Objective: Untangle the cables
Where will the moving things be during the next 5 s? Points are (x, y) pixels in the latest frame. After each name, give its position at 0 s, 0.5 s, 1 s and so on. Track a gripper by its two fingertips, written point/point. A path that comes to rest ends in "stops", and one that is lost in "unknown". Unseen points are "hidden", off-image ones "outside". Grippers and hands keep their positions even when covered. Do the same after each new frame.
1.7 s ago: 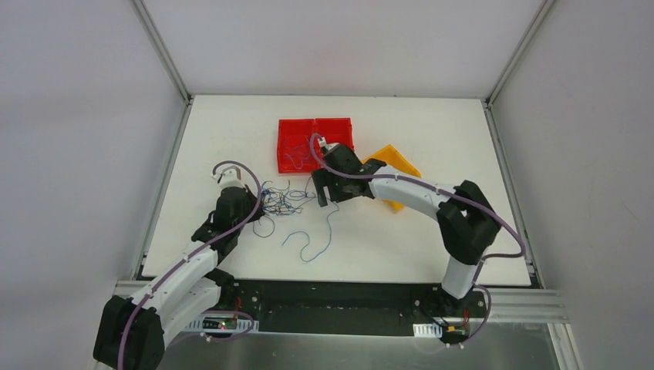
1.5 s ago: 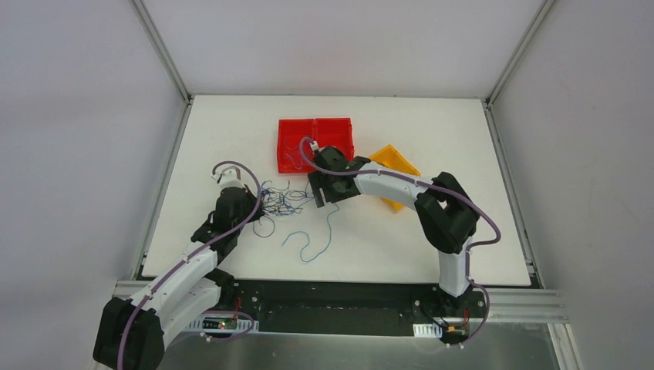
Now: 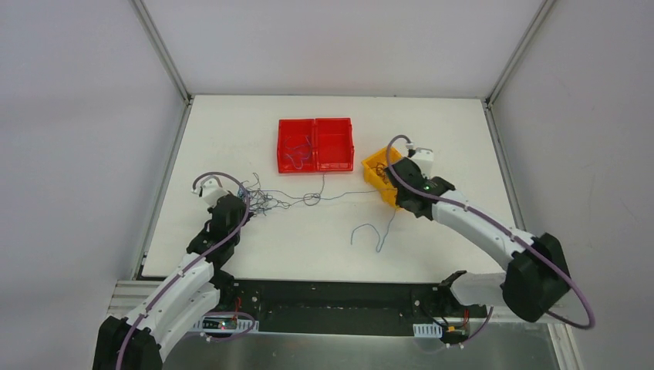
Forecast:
long blue cable: (364, 212) (378, 213) (399, 213) (423, 210) (399, 203) (358, 157) (319, 116) (299, 109) (285, 107) (289, 123) (300, 137)
long black cable: (272, 197) (272, 199) (269, 203) (263, 209) (269, 207) stops
robot's left gripper: (242, 202)/(242, 202) (240, 205)/(240, 205) (236, 205)/(236, 205) (230, 208)/(230, 208) (248, 201)/(248, 201) (246, 201)/(256, 197) (248, 200)/(271, 194) stops
robot's right gripper: (409, 198)/(409, 198) (411, 196)/(411, 196) (434, 185)/(434, 185) (446, 185)/(446, 185) (406, 171)/(406, 171) (374, 130)/(374, 130) (330, 80)/(330, 80) (302, 66)/(302, 66) (291, 68)/(291, 68) (294, 95)/(294, 95) (319, 119)/(319, 119)

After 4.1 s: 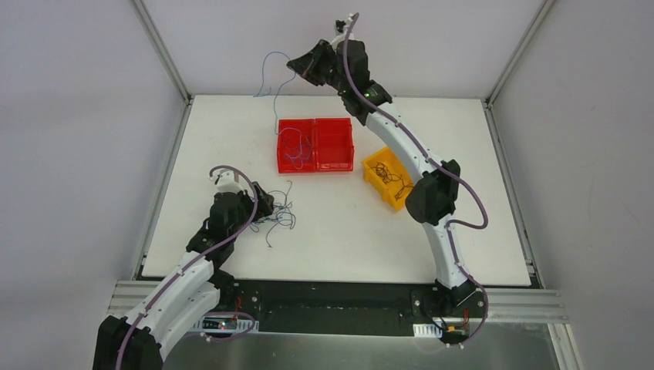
long blue cable: (281, 105) (293, 129) (302, 136) (308, 135) (315, 134) (328, 133) (329, 131) (311, 129) (305, 137) (305, 140) (299, 144)
robot's right gripper: (290, 64)/(290, 64) (298, 108)/(298, 108) (321, 113)/(321, 113) (329, 116)/(329, 116) (339, 111)/(339, 111) (349, 108)/(349, 108) (352, 109)/(352, 109) (322, 101)/(322, 101) (316, 114)/(316, 114) (318, 126)/(318, 126) (309, 127)/(311, 127)

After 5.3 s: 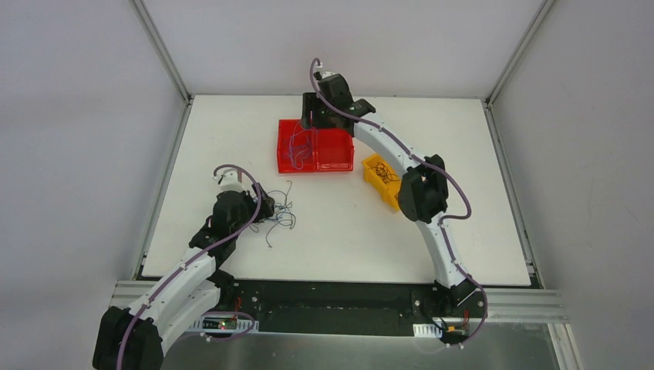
robot's left gripper: (251, 204)/(272, 198) (253, 203)/(275, 199) (277, 168)/(300, 164) (311, 149)/(325, 156) (313, 162)/(313, 162) (302, 150)/(302, 150) (286, 146)/(286, 146) (279, 146)/(279, 146) (280, 145)/(280, 145) (297, 137)/(297, 137) (299, 145)/(301, 145)
robot's right gripper: (302, 124)/(317, 123) (318, 120)/(345, 118) (354, 170)/(381, 168) (374, 173)/(400, 174) (382, 170)/(409, 172) stops

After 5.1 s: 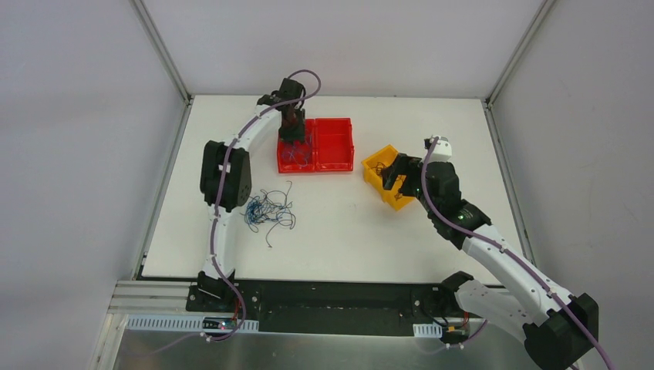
tangle of blue and black cables: (268, 211) (268, 211) (268, 211) (277, 211) (300, 210) (329, 214) (333, 217) (337, 212) (342, 199) (334, 193) (332, 194)
long black cable: (270, 212) (270, 212) (270, 212) (279, 212) (301, 210) (329, 214) (333, 217) (338, 212) (342, 197) (319, 188) (305, 184)
robot's left gripper: (296, 142)/(303, 142) (277, 134)/(301, 132) (249, 195)/(278, 188) (260, 207)/(278, 200) (309, 200)/(309, 200) (330, 194)/(330, 194) (341, 203)/(341, 203) (343, 197)/(343, 197) (333, 181)/(333, 181) (253, 166)/(253, 166) (243, 169)/(243, 169)
robot's right gripper: (383, 170)/(410, 173) (383, 170)/(410, 173) (374, 183)/(398, 187) (373, 188)/(395, 192) (364, 191)/(385, 193) (353, 199)/(371, 196) (342, 208)/(357, 202) (335, 217)/(347, 210) (347, 208)/(347, 208) (366, 195)/(366, 195) (373, 192)/(373, 192)

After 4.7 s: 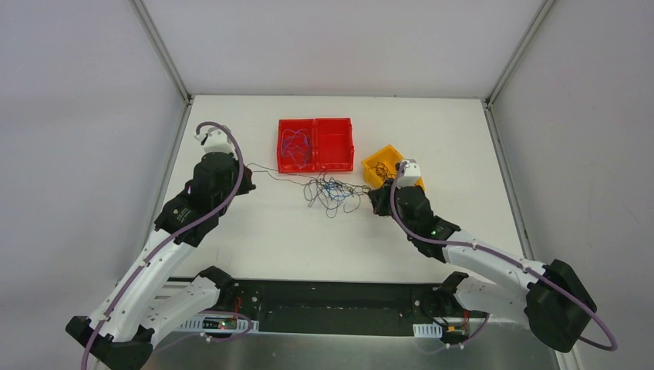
tangle of blue and black cables: (329, 191) (338, 199) (353, 211) (357, 225) (357, 225) (357, 225) (357, 225) (351, 224) stops
long black cable: (308, 184) (307, 187) (313, 197) (325, 215) (333, 213) (340, 207) (342, 202) (360, 172) (372, 160) stops
robot's left gripper: (249, 169)/(249, 169) (231, 168)/(231, 168) (227, 170)/(227, 170) (292, 181)/(292, 181) (312, 177)/(312, 177) (328, 170)/(328, 170) (334, 164)/(334, 164) (307, 165)/(330, 163) (321, 200)/(337, 212) (324, 199)/(338, 217) (334, 204)/(345, 228)
robot's right gripper: (370, 192)/(370, 192) (375, 192)/(375, 192) (396, 205)/(397, 206) (383, 212)/(405, 215) (347, 216)/(363, 208) (326, 212)/(340, 196) (331, 198)/(335, 194) (342, 184)/(342, 184) (356, 162)/(356, 162) (359, 160)/(359, 160) (359, 155)/(359, 155)

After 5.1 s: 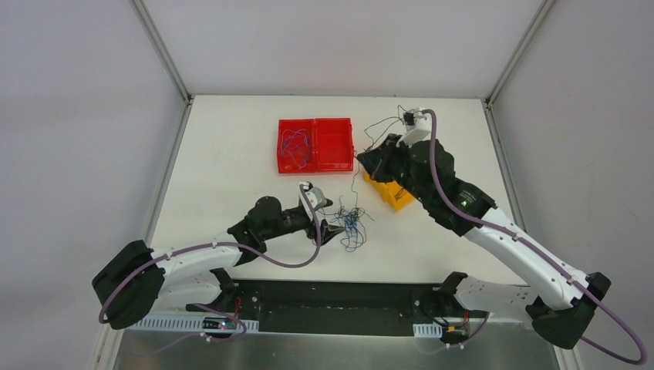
tangle of blue and black cables: (347, 224) (347, 224) (347, 223) (325, 214) (330, 210) (331, 210) (333, 211) (325, 211) (312, 212) stops
long black cable: (375, 156) (375, 156) (382, 150) (407, 154) (421, 147) (416, 145) (414, 144) (433, 147) (449, 151) (412, 157) (380, 186)
robot's left gripper: (334, 203)/(345, 227) (336, 204)/(344, 223) (341, 209)/(341, 209) (310, 204)/(310, 204) (297, 208)/(297, 208) (310, 206)/(324, 220) (345, 198)/(347, 200) (316, 195)/(316, 195) (281, 197)/(281, 197) (272, 200)/(272, 200) (284, 195)/(284, 195)
robot's right gripper: (359, 155)/(359, 155) (360, 155)/(360, 155) (368, 143)/(368, 143) (430, 138)/(430, 138) (440, 132)/(440, 132) (435, 127)/(435, 127) (430, 128)/(430, 128) (459, 130)/(459, 130) (483, 132)/(483, 132) (456, 130)/(456, 130) (384, 180)/(384, 180)

